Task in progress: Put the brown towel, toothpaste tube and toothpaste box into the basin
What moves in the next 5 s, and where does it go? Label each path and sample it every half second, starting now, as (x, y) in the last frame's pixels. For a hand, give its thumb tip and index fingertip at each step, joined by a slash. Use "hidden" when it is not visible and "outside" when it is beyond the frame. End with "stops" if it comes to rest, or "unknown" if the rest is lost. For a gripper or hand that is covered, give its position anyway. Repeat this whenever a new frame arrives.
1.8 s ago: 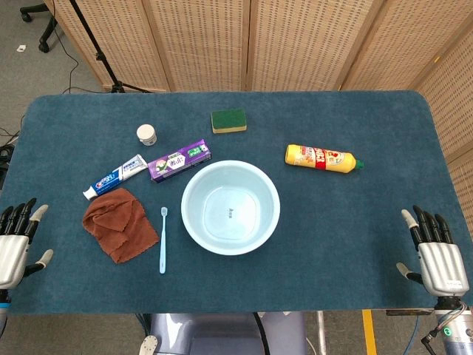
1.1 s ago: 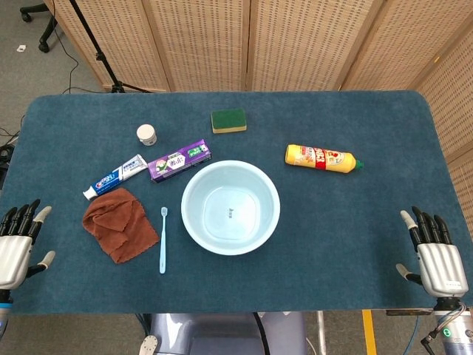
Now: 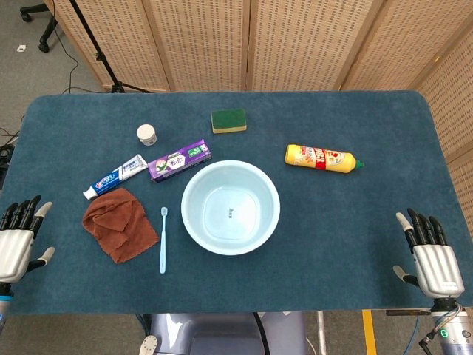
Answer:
brown towel: (120, 225) (120, 225) (120, 225) (120, 225) (120, 225) (125, 231) (126, 225) (122, 212) (126, 190) (166, 184) (211, 185)
left robot hand: (52, 249)/(50, 203) (54, 248)/(52, 202) (60, 246)/(61, 200) (75, 240)/(80, 198) (95, 238)/(103, 197) (106, 240)/(114, 214) (104, 234)/(112, 210) (102, 227)/(110, 202) (108, 209)/(114, 180) (150, 202)/(157, 174) (195, 201)/(203, 174)

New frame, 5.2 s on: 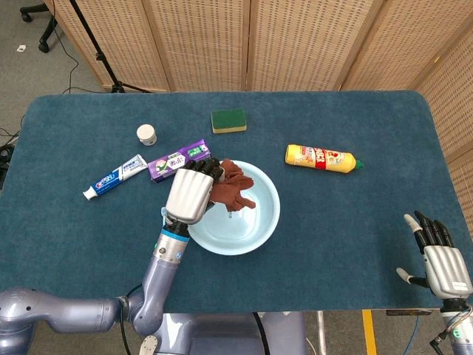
brown towel: (230, 186) (241, 202) (235, 212) stops
left robot hand: (214, 203)/(222, 176) (225, 210)/(240, 169) (219, 206)/(232, 166) (185, 200)/(199, 158) (129, 207)/(140, 161) (96, 226)/(102, 182) (81, 242)/(81, 199) (79, 245)/(77, 202) (80, 237)/(79, 194) (83, 214)/(83, 172) (84, 204)/(83, 169)
right robot hand: (398, 270)/(406, 216) (400, 268)/(409, 214) (398, 268)/(407, 214) (397, 269)/(403, 215) (396, 270)/(402, 216) (396, 271)/(401, 217) (393, 271)/(396, 218) (386, 274)/(386, 221) stops

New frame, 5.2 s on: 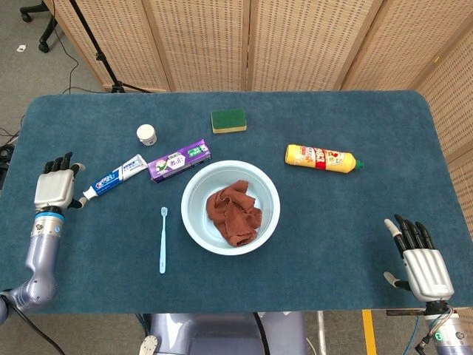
blue and white toothpaste tube: (117, 177) (117, 177) (117, 177) (117, 177) (117, 175) (117, 169) (116, 161) (117, 154) (158, 158) (203, 187) (213, 209)
left robot hand: (85, 200)/(84, 167) (92, 197)/(90, 169) (101, 195)/(98, 167) (108, 192)/(106, 166) (111, 190)/(109, 169) (112, 182)/(111, 162) (113, 172)/(112, 152) (116, 164)/(116, 144) (153, 171)/(155, 149) (194, 199)/(201, 176) (207, 219)/(217, 196)

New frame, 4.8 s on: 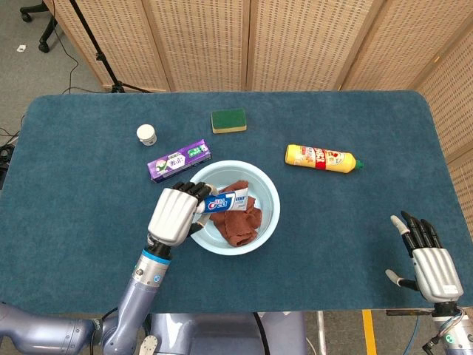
blue and white toothpaste tube: (215, 203) (209, 215) (202, 218) stops
left robot hand: (207, 214)/(216, 192) (208, 224)/(218, 197) (201, 223)/(212, 176) (174, 213)/(181, 164) (134, 222)/(139, 174) (105, 246)/(109, 200) (97, 259)/(98, 216) (98, 256)/(99, 212) (107, 238)/(108, 193) (119, 207)/(119, 162) (139, 189)/(137, 147)
right robot hand: (387, 271)/(392, 217) (388, 270)/(394, 216) (387, 270)/(394, 216) (387, 271)/(392, 217) (385, 272)/(389, 218) (384, 273)/(386, 219) stops

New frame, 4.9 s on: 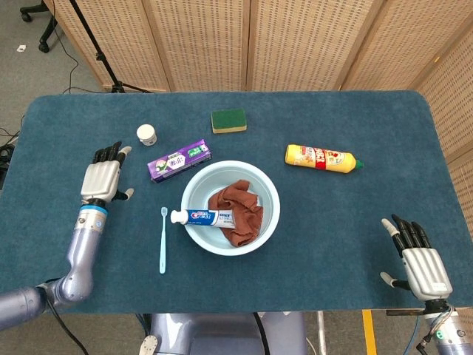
purple toothpaste box: (180, 160) (180, 160) (180, 160) (180, 160) (178, 161) (180, 155) (190, 141) (204, 142) (219, 162) (233, 186) (234, 195)
left robot hand: (132, 190)/(130, 148) (164, 183)/(163, 144) (175, 181)/(175, 147) (172, 179)/(172, 150) (168, 179)/(169, 151) (170, 172)/(170, 146) (179, 160)/(178, 133) (191, 162)/(192, 132) (202, 181)/(208, 150) (212, 203)/(222, 174) (221, 208)/(232, 178)
right robot hand: (382, 274)/(384, 220) (385, 271)/(388, 218) (388, 269)/(393, 216) (391, 268)/(396, 215) (391, 268)/(396, 214) (391, 268)/(396, 214) (389, 268)/(394, 215) (387, 270)/(391, 216) stops

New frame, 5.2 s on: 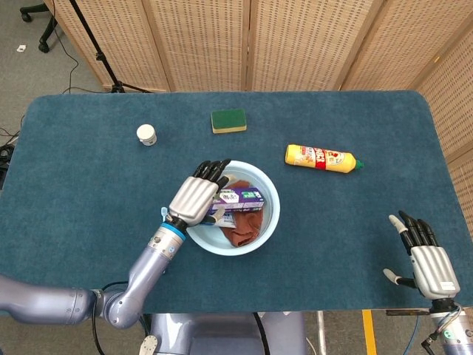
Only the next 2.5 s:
left robot hand: (223, 209)/(236, 178) (213, 205)/(224, 171) (179, 206)/(191, 171) (120, 228)/(129, 194) (92, 242)/(96, 209) (85, 247)/(87, 215)
right robot hand: (385, 271)/(390, 216) (383, 272)/(387, 218) (381, 273)/(383, 219) (378, 275)/(379, 221) (379, 275)/(379, 221) (376, 276)/(375, 223)

